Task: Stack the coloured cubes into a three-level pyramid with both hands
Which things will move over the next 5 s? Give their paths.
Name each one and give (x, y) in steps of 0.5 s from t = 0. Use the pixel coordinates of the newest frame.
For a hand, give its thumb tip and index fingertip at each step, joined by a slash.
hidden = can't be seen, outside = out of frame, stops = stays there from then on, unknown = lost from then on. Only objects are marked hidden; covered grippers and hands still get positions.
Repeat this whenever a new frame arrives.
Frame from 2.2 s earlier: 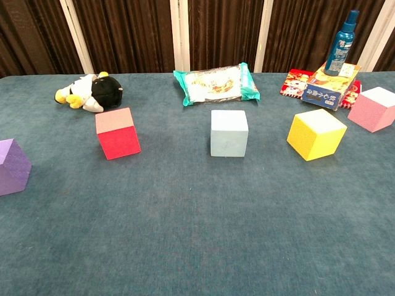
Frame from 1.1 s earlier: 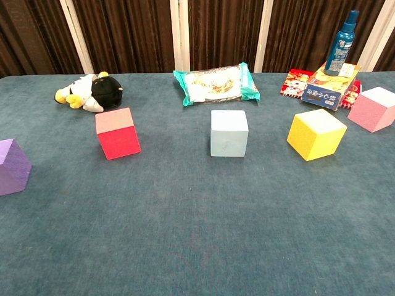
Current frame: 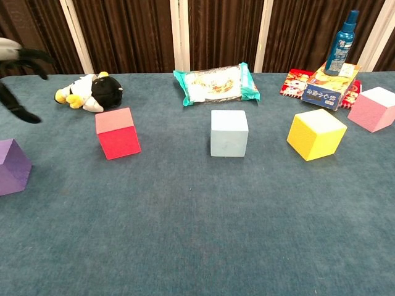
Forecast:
red cube: (118, 133) (118, 133) (118, 134) (137, 127) (162, 125) (176, 129) (185, 132) (189, 133) stops
left robot hand: (40, 121)/(47, 78) (90, 131)/(92, 94) (107, 139)/(104, 106) (129, 136)/(127, 104) (153, 133)/(154, 102) (166, 136)/(169, 106) (176, 139)/(179, 109) (181, 139)/(183, 110) (184, 140)/(185, 110) (179, 149)/(192, 106) (165, 139)/(181, 94)

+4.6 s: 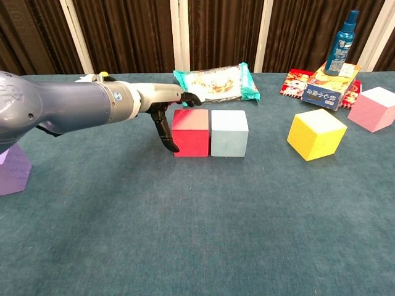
left robot hand: (178, 151)/(193, 105) (162, 136)/(178, 91) (157, 128)/(176, 86) (170, 131)/(190, 92) (175, 134)/(196, 95) (159, 131)/(181, 91) (77, 96)/(93, 38) outside outside outside outside
right robot hand: outside outside outside outside outside outside outside outside (362, 110)/(337, 52) (343, 137)/(321, 87) (330, 142)/(311, 95)

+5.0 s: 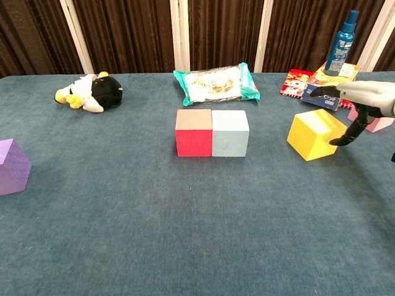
yellow cube: (316, 134) (310, 135) (308, 137) (304, 131) (290, 122) (274, 121) (267, 128) (265, 130) stops
right robot hand: (330, 142)/(311, 95) (311, 140)/(295, 94) (309, 144)/(304, 106) (308, 141)/(310, 106) (296, 131)/(293, 97) (281, 130)/(272, 96) (273, 136)/(263, 103) (271, 138)/(261, 105) (270, 139)/(260, 107) (268, 141)/(259, 109) (271, 143)/(256, 107)

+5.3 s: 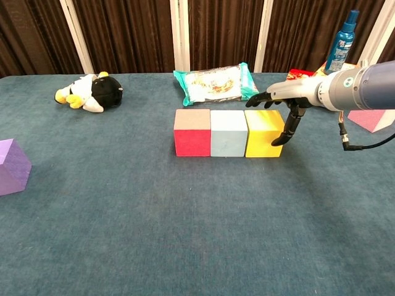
right robot hand: (272, 144)/(254, 105) (277, 138)/(259, 95) (328, 146)/(303, 98) (341, 174)/(311, 125) (326, 184)/(295, 136) (315, 184)/(286, 137) (309, 185)/(283, 138) (322, 175)/(296, 126) (351, 162)/(328, 111) (388, 162)/(373, 112) outside

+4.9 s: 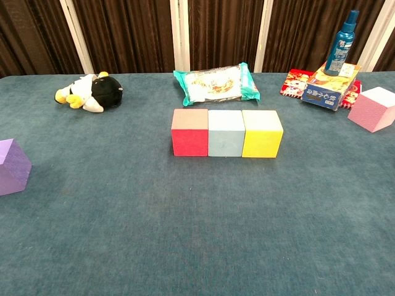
green cube: hidden hidden hidden (390, 143) (381, 129) (368, 131) (360, 144) (358, 147) (358, 147) (358, 147) (354, 140)
right robot hand: outside outside outside (394, 145)/(389, 91) (383, 134)/(372, 104) (368, 139)/(352, 115) (359, 149)/(344, 128) (357, 154)/(327, 109) (356, 148)/(347, 105) (358, 156)/(360, 118) (353, 148)/(358, 114)

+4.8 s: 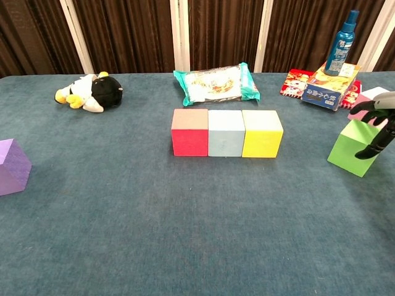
green cube: (358, 147) (348, 130) (333, 109) (298, 83) (267, 94) (257, 98) (253, 100) (251, 101) (249, 102) stops
right robot hand: (355, 155)/(362, 122) (349, 137)/(351, 103) (338, 115)/(336, 81) (305, 87)/(295, 52) (273, 97)/(264, 64) (262, 101)/(252, 69) (257, 104)/(248, 73) (255, 104)/(244, 74) (254, 105)/(242, 75) (253, 107)/(242, 77) (254, 108)/(242, 78)

